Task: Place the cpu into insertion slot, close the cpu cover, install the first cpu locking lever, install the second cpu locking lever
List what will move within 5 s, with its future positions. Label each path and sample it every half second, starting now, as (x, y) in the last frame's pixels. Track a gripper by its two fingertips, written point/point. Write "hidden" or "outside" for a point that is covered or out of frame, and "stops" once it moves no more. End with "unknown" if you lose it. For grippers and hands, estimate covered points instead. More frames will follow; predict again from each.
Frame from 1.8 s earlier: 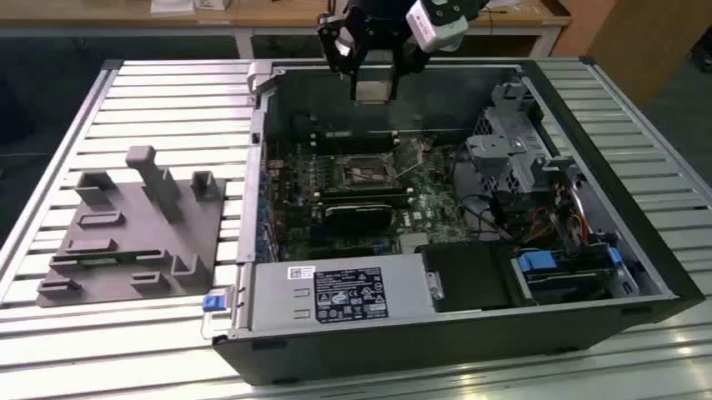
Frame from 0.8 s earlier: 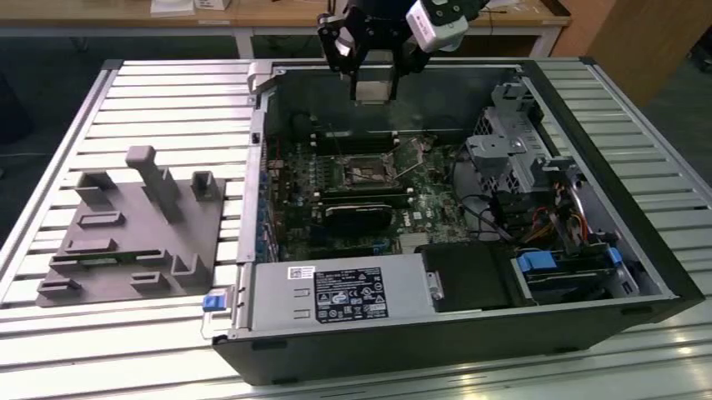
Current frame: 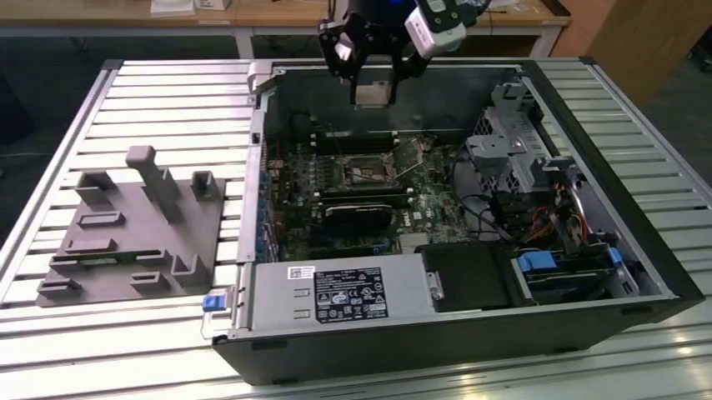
silver cpu chip: (373, 94) (371, 99) (370, 104) (371, 110) (372, 114) (373, 118) (374, 123) (375, 127) (375, 131) (375, 134) (375, 139)
gripper: (387, 108)/(355, 108) (387, 112)/(355, 112) (386, 116)/(355, 116) (385, 121)/(355, 122) (386, 126)/(356, 126) (388, 129)/(358, 130) (388, 133)/(359, 134) (388, 137)/(359, 137) (388, 140)/(360, 140) (389, 143)/(360, 144) (388, 147)/(360, 148)

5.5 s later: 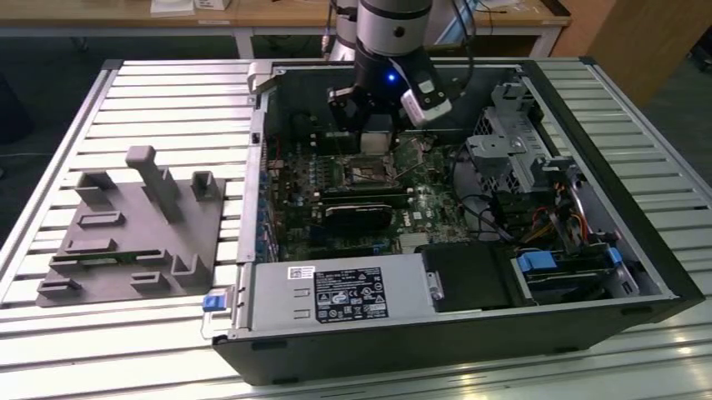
gripper: (387, 151)/(360, 152) (387, 155)/(359, 156) (387, 156)/(359, 156) (387, 156)/(360, 156) (388, 158)/(360, 156) (389, 160)/(361, 156) (389, 161)/(362, 156) (389, 163)/(363, 156) stops

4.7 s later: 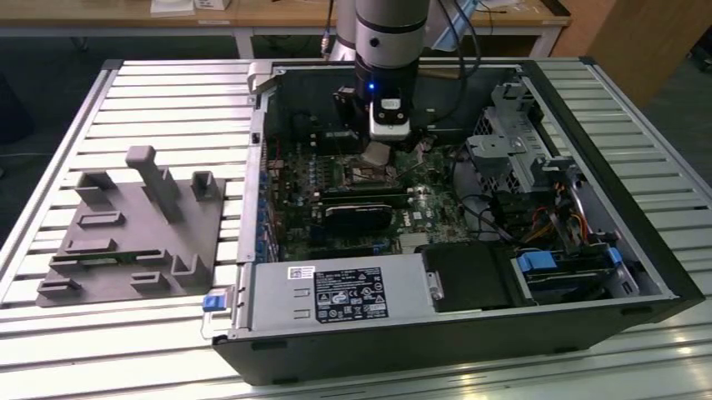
gripper: (390, 167)/(365, 156) (390, 168)/(366, 156) (389, 170)/(367, 156) (389, 171)/(369, 156) (389, 173)/(370, 156) (388, 174)/(371, 157) (387, 175)/(373, 157) (386, 176)/(374, 157) stops

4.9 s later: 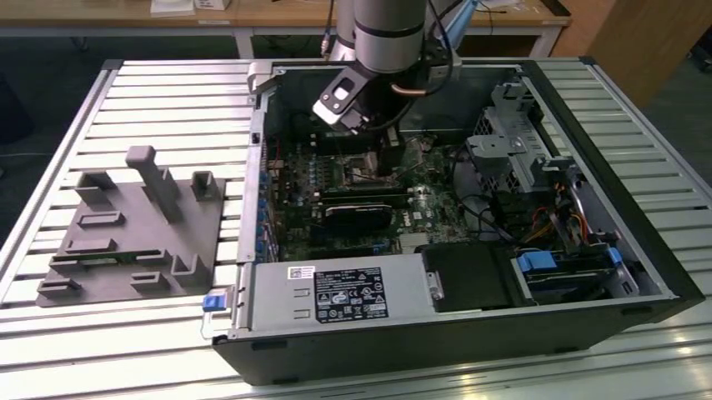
gripper: (383, 179)/(378, 159) (382, 180)/(378, 160) (382, 179)/(377, 159) (380, 180)/(376, 160) (379, 180)/(375, 161) (377, 179)/(373, 159) (374, 179)/(371, 160) (373, 179)/(369, 160) stops

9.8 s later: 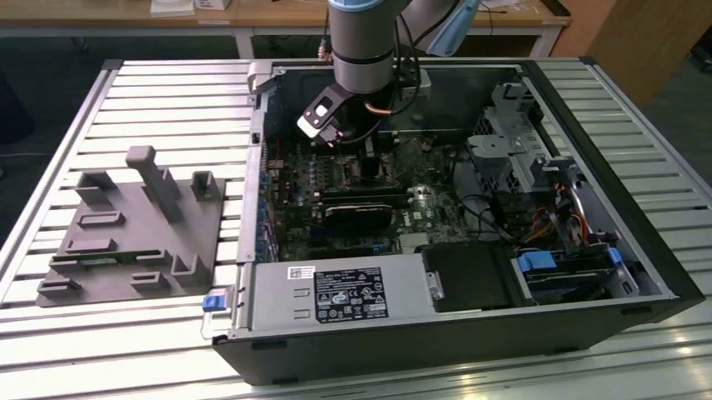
gripper: (367, 185)/(364, 166) (367, 186)/(364, 164) (368, 184)/(364, 162) (368, 180)/(365, 158) (368, 179)/(365, 157) (368, 178)/(365, 157) (367, 174)/(366, 163) stops

